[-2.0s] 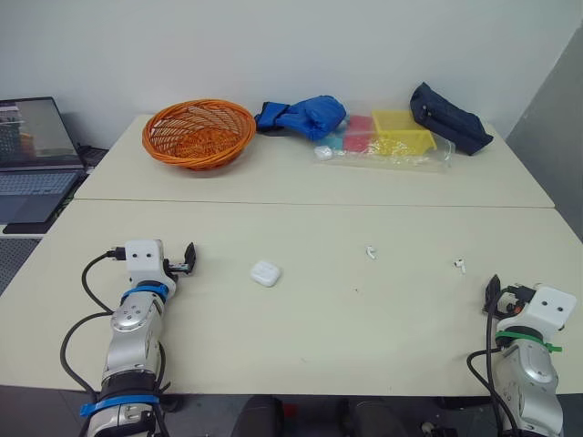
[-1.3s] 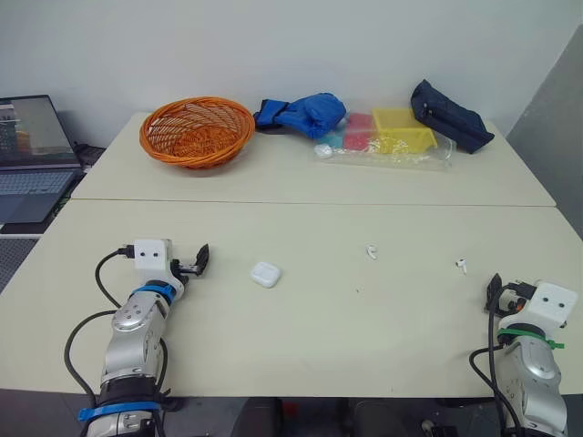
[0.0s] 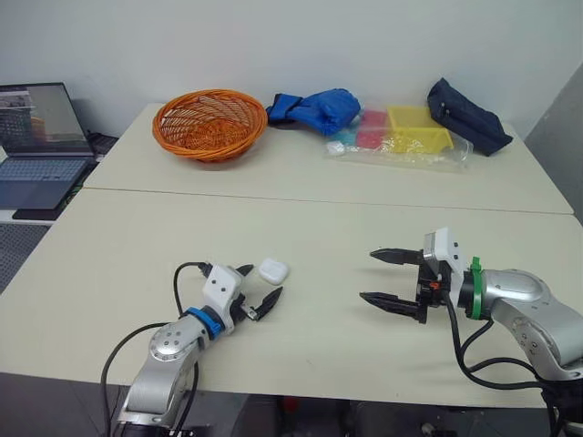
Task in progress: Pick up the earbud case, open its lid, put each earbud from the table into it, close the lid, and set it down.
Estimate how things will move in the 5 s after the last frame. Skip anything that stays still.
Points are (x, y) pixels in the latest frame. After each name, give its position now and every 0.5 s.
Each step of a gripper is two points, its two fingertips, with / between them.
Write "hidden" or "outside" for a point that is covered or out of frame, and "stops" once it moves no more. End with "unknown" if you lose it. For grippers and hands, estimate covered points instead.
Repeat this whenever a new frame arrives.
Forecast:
white earbud case: (273, 271) (276, 269) (278, 267) (291, 235) (331, 198) (343, 208) (347, 212) (349, 211) (354, 209) (358, 212) (347, 228)
left gripper: (253, 265)/(282, 287) (256, 259)/(287, 280) (265, 259)/(288, 275) (282, 221)/(293, 250) (328, 179)/(328, 217) (339, 189)/(335, 228) (343, 193)/(340, 232) (345, 192)/(343, 232) (348, 191)/(346, 228) (340, 188)/(334, 225) (337, 186)/(329, 231)
right gripper: (359, 294)/(369, 254) (359, 292)/(370, 254) (359, 291)/(371, 253) (359, 266)/(372, 235) (342, 233)/(356, 215) (335, 231)/(348, 216) (331, 227)/(346, 216) (332, 223)/(347, 215) (338, 220)/(353, 214) (343, 223)/(358, 215) (337, 239)/(352, 225)

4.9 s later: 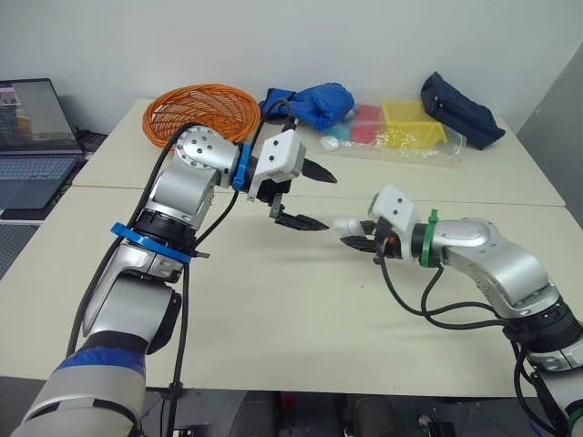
white earbud case: (350, 228) (337, 229) (330, 229) (326, 229) (327, 230) (329, 231) stops
left gripper: (337, 181)/(330, 228) (338, 207)/(326, 244) (337, 215)/(327, 243) (335, 221)/(327, 242) (332, 223)/(325, 244) (334, 220)/(326, 246) (333, 220)/(326, 243) (331, 223)/(327, 238) stops
right gripper: (340, 239)/(354, 225) (328, 238)/(343, 225) (325, 238)/(338, 225) (322, 238)/(335, 226) (322, 240)/(335, 227) (323, 240)/(336, 227) (323, 240)/(337, 228) (324, 242)/(338, 225) (326, 246)/(340, 220) (328, 250)/(341, 214) (332, 247)/(346, 206)

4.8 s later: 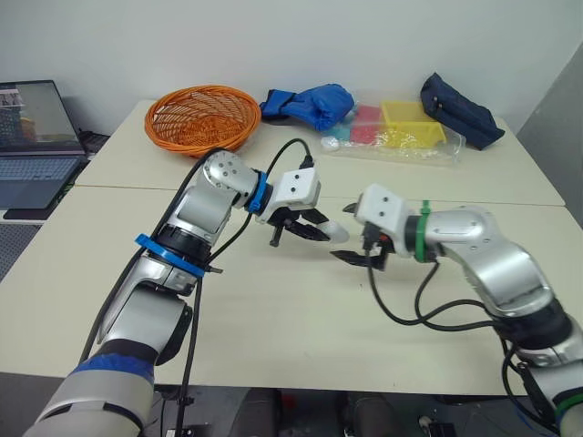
white earbud case: (332, 232) (334, 227) (335, 222) (336, 222) (338, 220) (341, 214) (344, 224) (346, 220) (347, 221) (347, 227) (348, 229)
white earbud: hidden hidden (463, 260) (463, 260) (463, 260) (465, 260) hidden hidden hidden (505, 316) (525, 330)
left gripper: (330, 222)/(330, 239) (330, 220)/(332, 234) (331, 218)/(334, 228) (332, 219)/(336, 230) (334, 218)/(338, 230) (337, 214)/(342, 227) (341, 224)/(346, 237) (342, 219)/(347, 232) (343, 220)/(348, 233) (344, 226)/(348, 240) (344, 227)/(349, 242)
right gripper: (330, 252)/(343, 210) (335, 239)/(351, 199) (340, 226)/(359, 188) (345, 213)/(368, 177) (380, 216)/(405, 190) (434, 229)/(462, 219) (444, 254)/(474, 249) (445, 255)/(465, 252) (462, 280)/(468, 274) (496, 321)/(495, 310) (517, 336)/(510, 318)

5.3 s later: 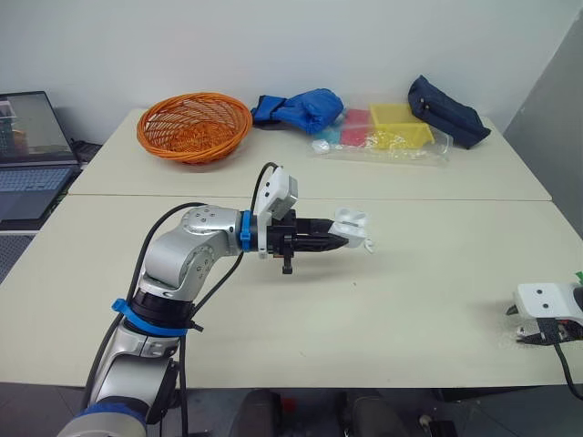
white earbud case: (349, 229) (349, 229) (347, 230) (347, 230) (348, 231) (353, 222) (361, 183) (365, 180) (366, 178) stops
white earbud: (525, 332) (525, 332) (525, 332) (525, 332) (510, 315) (441, 238) (403, 145) (389, 158) (380, 166) stops
left gripper: (344, 227)/(349, 241) (344, 228)/(349, 242) (344, 228)/(348, 243) (343, 229)/(347, 243) (343, 229)/(348, 243) (348, 220)/(353, 234) (356, 183)/(364, 195) (358, 180)/(367, 192) (359, 179)/(369, 191) (361, 178)/(371, 190) (362, 176)/(372, 189)
right gripper: (516, 341)/(506, 314) (526, 352)/(513, 314) (522, 346)/(514, 318) (518, 342)/(512, 320) (502, 321)/(499, 310) (435, 240)/(437, 229) (396, 137)/(405, 129) (383, 151)/(392, 143) (373, 161)/(383, 153) (373, 163)/(383, 154) (373, 165)/(393, 145)

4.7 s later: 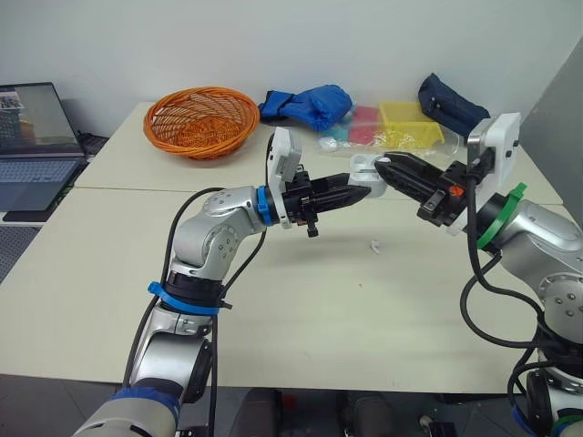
white earbud case: (368, 176) (369, 175) (362, 174) (348, 172) (343, 171) (343, 172) (346, 178) (348, 179) (350, 179) (353, 187) (351, 187)
white earbud: (380, 167) (379, 170) (370, 171) (357, 170) (352, 169) (352, 170) (356, 176) (358, 178) (360, 178) (363, 184) (362, 184)
white earbud: (374, 247) (375, 247) (376, 246) (376, 246) (376, 245) (376, 246) (452, 292) (472, 309) stops
left gripper: (362, 177)/(372, 189) (362, 175)/(372, 188) (355, 174)/(365, 187) (342, 173)/(351, 185) (337, 172)/(346, 185) (338, 173)/(347, 186) (340, 179)/(349, 192) (342, 180)/(351, 193) (344, 180)/(353, 193) (346, 188)/(355, 199) (345, 188)/(354, 199)
right gripper: (373, 163)/(383, 154) (372, 167)/(400, 138) (369, 191)/(402, 163) (366, 229)/(396, 214) (368, 245)/(388, 238) (370, 247)/(380, 242) (446, 297)/(450, 288) (472, 322)/(482, 302) (482, 339)/(499, 306) (461, 326)/(475, 295) (460, 321)/(470, 299)

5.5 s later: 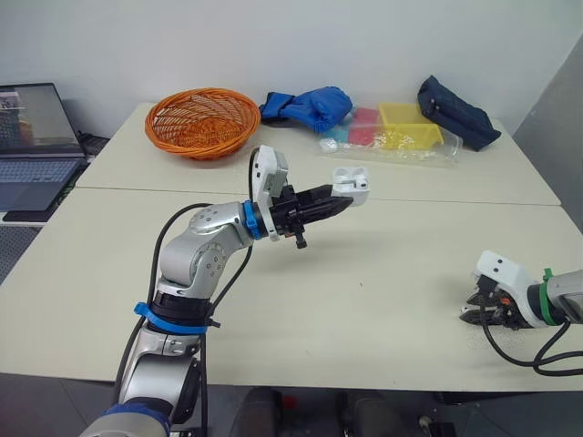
white earbud case: (350, 187) (351, 185) (350, 188) (350, 190) (351, 191) (351, 191) (351, 191) (350, 191) (351, 190) (352, 180) (351, 166)
white earbud: (361, 184) (361, 183) (360, 185) (361, 187) (362, 188) (362, 188) (362, 188) (361, 188) (362, 188) (362, 176) (359, 161)
white earbud: (469, 310) (491, 325) (521, 341) (531, 342) (530, 342) (527, 341) (527, 341) (526, 341) (500, 321) (427, 234) (377, 149)
left gripper: (344, 188)/(353, 199) (345, 186)/(354, 198) (344, 189)/(353, 201) (345, 191)/(354, 203) (345, 191)/(354, 204) (345, 191)/(354, 204) (345, 191)/(354, 204) (344, 191)/(353, 204) (345, 190)/(354, 203) (347, 181)/(356, 192) (345, 168)/(355, 178)
right gripper: (459, 317)/(465, 302) (484, 330)/(485, 321) (514, 347)/(512, 335) (525, 350)/(523, 330) (526, 353)/(525, 330) (521, 348)/(521, 334) (517, 352)/(517, 328) (515, 350)/(514, 333) (490, 327)/(491, 316) (421, 233)/(427, 225) (373, 140)/(383, 136)

